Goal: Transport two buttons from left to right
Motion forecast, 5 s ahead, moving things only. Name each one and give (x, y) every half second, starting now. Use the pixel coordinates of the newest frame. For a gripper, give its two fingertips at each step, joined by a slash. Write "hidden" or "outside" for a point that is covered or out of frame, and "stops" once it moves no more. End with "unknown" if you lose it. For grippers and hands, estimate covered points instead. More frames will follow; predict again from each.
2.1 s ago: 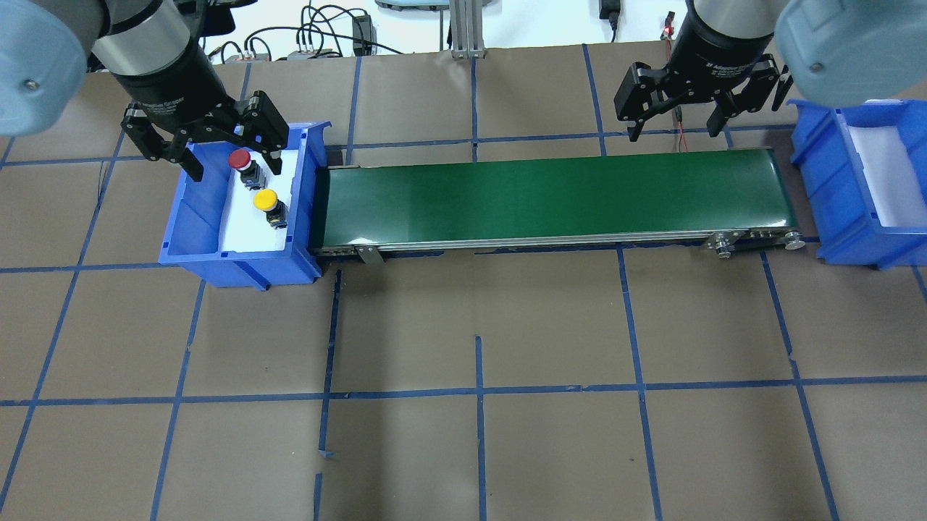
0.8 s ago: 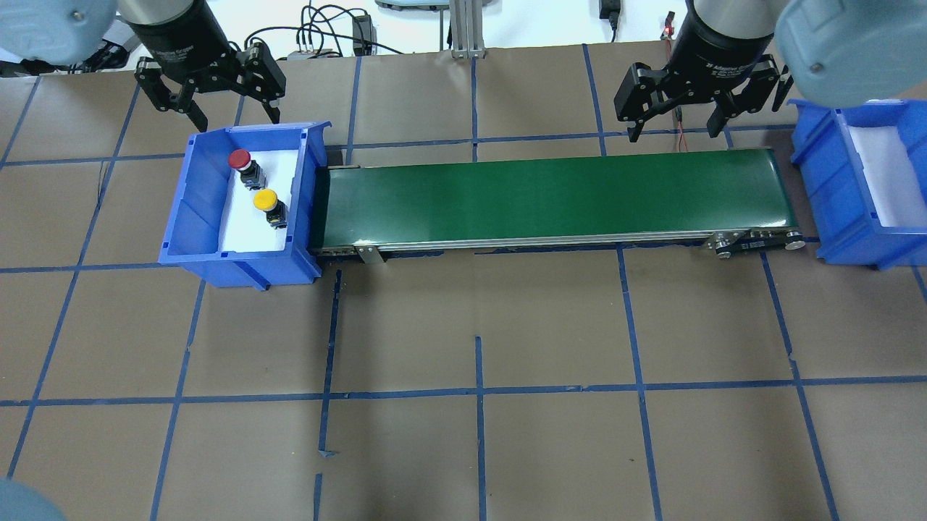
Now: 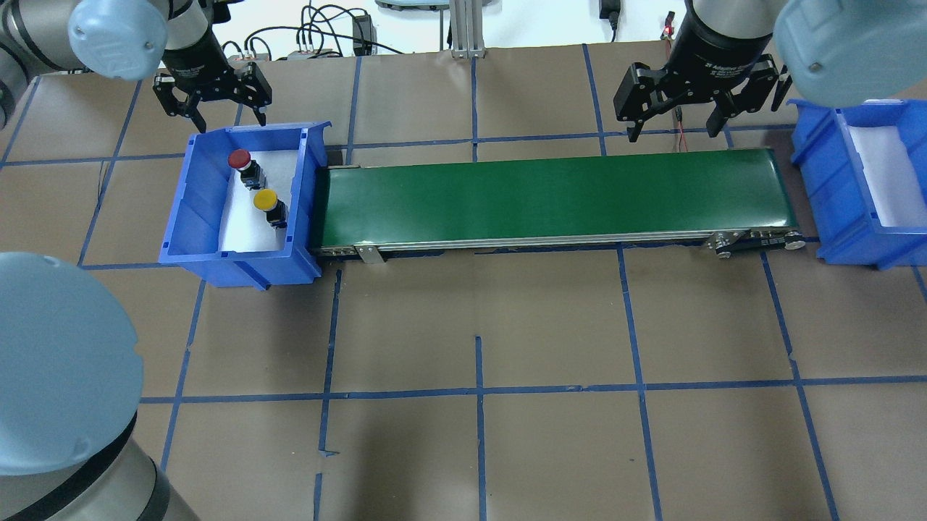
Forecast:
red push button: (246, 168) (246, 168) (246, 168) (250, 168) (248, 161) (245, 150) (263, 119) (298, 128) (330, 151) (352, 167) (371, 181)
robot's left gripper: (204, 127)/(259, 120) (215, 157)/(267, 152) (222, 162)/(270, 157) (232, 171)/(272, 167) (241, 165)/(260, 163) (230, 137)/(251, 135) (246, 113)/(267, 105) (296, 142)/(314, 129) (333, 165)/(344, 149) (358, 182)/(368, 165) (368, 188)/(377, 171)

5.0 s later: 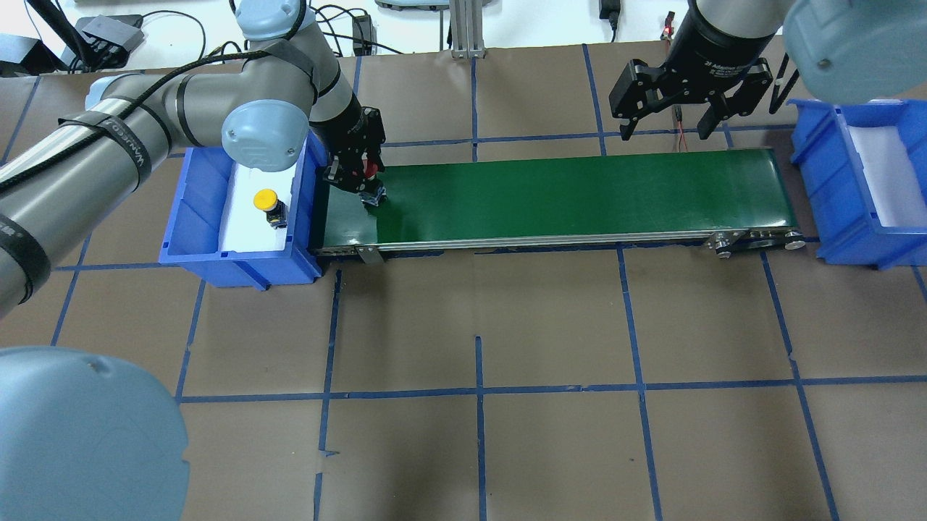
red push button: (371, 181) (377, 185) (385, 185) (394, 185) (402, 185) (412, 184) (421, 184) (429, 183) (438, 182) (447, 182) (455, 182)
robot's left gripper: (368, 188)/(377, 171) (353, 184)/(376, 140) (309, 167)/(342, 124) (233, 168)/(280, 135) (216, 195)/(268, 176) (213, 206)/(264, 196) (220, 209)/(270, 198) (225, 206)/(275, 194) (240, 210)/(286, 196) (247, 213)/(287, 200) (259, 211)/(277, 205)
robot's right gripper: (627, 135)/(698, 134) (627, 135)/(699, 134) (627, 135)/(698, 134) (631, 135)/(703, 133) (643, 135)/(717, 130) (651, 139)/(728, 133) (650, 163)/(725, 158) (636, 148)/(707, 145) (634, 141)/(706, 142) (633, 127)/(705, 127) (630, 131)/(701, 131)

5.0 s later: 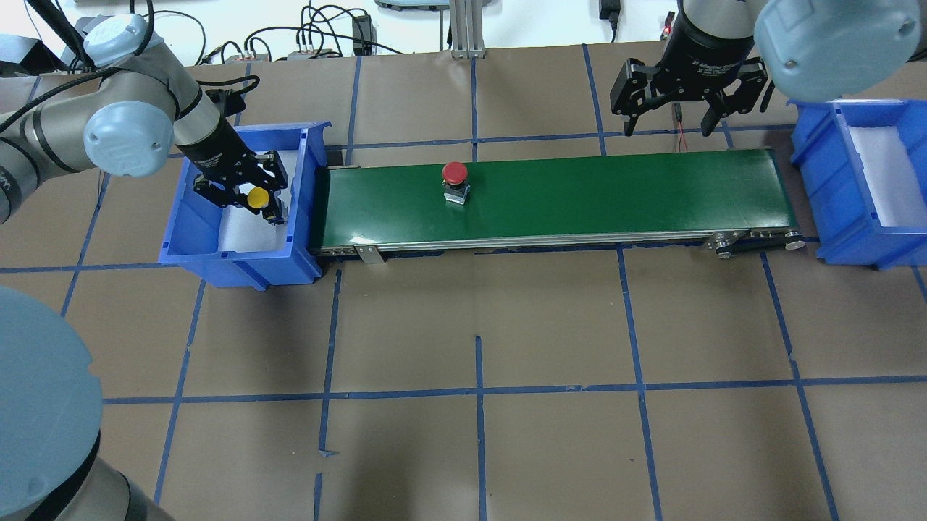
red push button: (455, 182) (463, 182) (467, 182) (479, 181) (489, 181) (497, 181) (507, 181) (513, 180) (520, 179) (533, 179) (543, 179)
yellow push button: (265, 204) (257, 196) (246, 183) (290, 169) (328, 162) (373, 171) (381, 178) (384, 185) (392, 185) (404, 184) (413, 184)
robot's left gripper: (259, 211)/(278, 205) (245, 198)/(264, 192) (226, 172)/(247, 163) (269, 167)/(288, 152) (338, 176)/(352, 160) (373, 179)/(385, 163) (376, 184)/(387, 167) (364, 184)/(390, 146) (327, 155)/(367, 115) (245, 147)/(307, 121) (197, 152)/(270, 145)
robot's right gripper: (630, 131)/(702, 131) (629, 133)/(700, 134) (625, 133)/(696, 133) (624, 134)/(695, 134) (625, 134)/(695, 134) (628, 138)/(698, 135) (634, 145)/(701, 134) (647, 158)/(707, 137) (704, 167)/(747, 131) (738, 170)/(756, 120) (731, 197)/(730, 145)

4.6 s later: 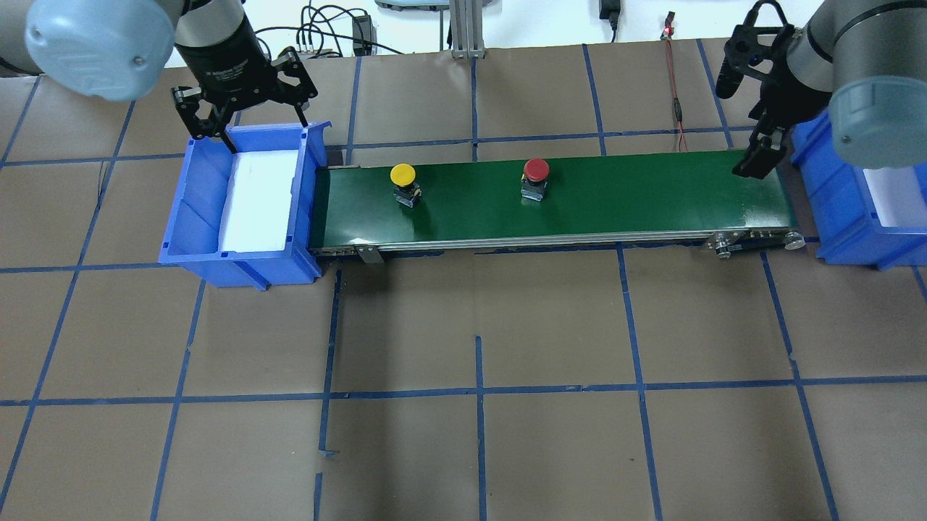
red push button: (535, 179) (544, 179) (553, 178) (561, 178) (569, 177) (578, 177) (587, 177) (597, 177) (607, 175) (615, 175) (623, 175)
yellow push button: (406, 184) (414, 184) (423, 184) (431, 183) (439, 183) (448, 182) (457, 182) (465, 182) (475, 182) (483, 181) (491, 181)
robot's left gripper: (237, 147)/(301, 123) (195, 152)/(268, 146) (190, 153)/(263, 150) (201, 164)/(272, 162) (204, 167)/(274, 164) (205, 168)/(276, 165) stops
robot's right gripper: (739, 171)/(755, 120) (730, 200)/(727, 149) (722, 213)/(714, 165) stops

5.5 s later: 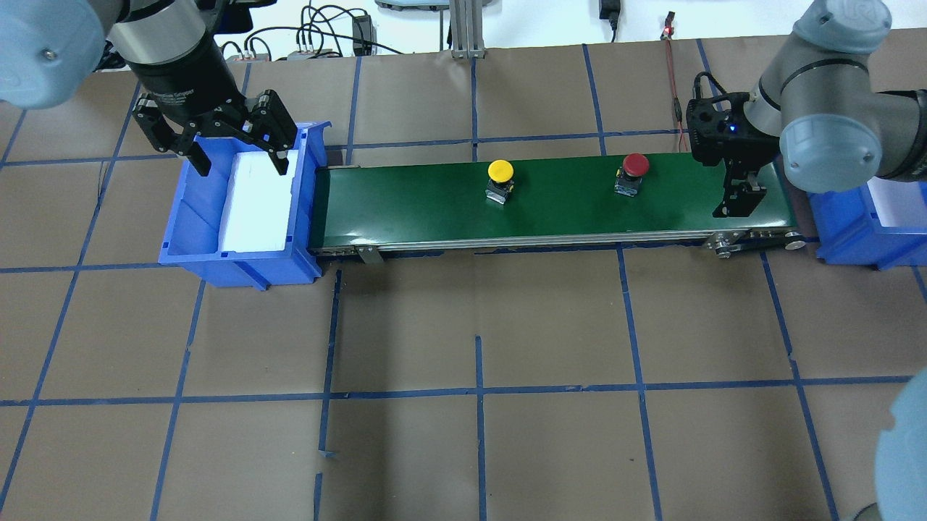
red push button: (632, 174) (639, 174) (649, 174) (657, 173) (665, 172) (673, 172) (682, 171) (689, 171) (698, 169) (703, 172) (748, 131)
yellow push button: (500, 181) (506, 181) (515, 180) (524, 179) (532, 179) (540, 179) (548, 178) (556, 178) (565, 178) (573, 177) (581, 177)
robot's right gripper: (719, 214)/(710, 167) (719, 213)/(710, 166) (719, 208)/(709, 160) (720, 196)/(710, 149) (718, 196)/(709, 149) (714, 198)/(706, 151) (710, 200)/(702, 154) (709, 200)/(701, 154) (709, 202)/(700, 156) (706, 191)/(701, 169) (730, 158)/(726, 140)

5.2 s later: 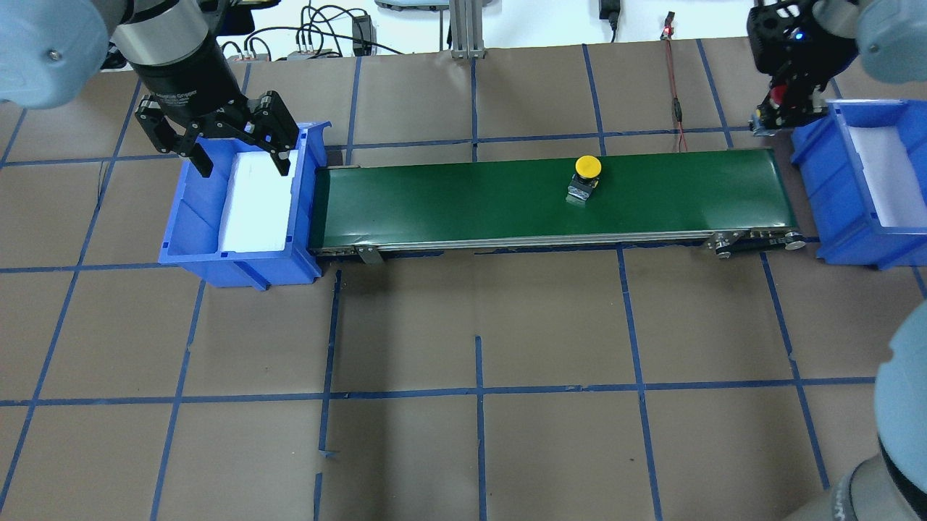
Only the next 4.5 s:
red push button: (772, 109) (831, 129) (891, 149) (915, 163) (906, 172) stops
yellow push button: (585, 177) (591, 177) (597, 177) (605, 176) (614, 175) (623, 175) (632, 174) (640, 174) (647, 174) (655, 174)
robot's right gripper: (772, 128)/(767, 110) (909, 127)/(900, 109) outside/(919, 153) (906, 188)/(897, 172) (922, 190)/(900, 151) (921, 162)/(894, 116) (818, 139)/(797, 94) (732, 163)/(721, 120) (709, 187)/(703, 144) (705, 200)/(702, 156)

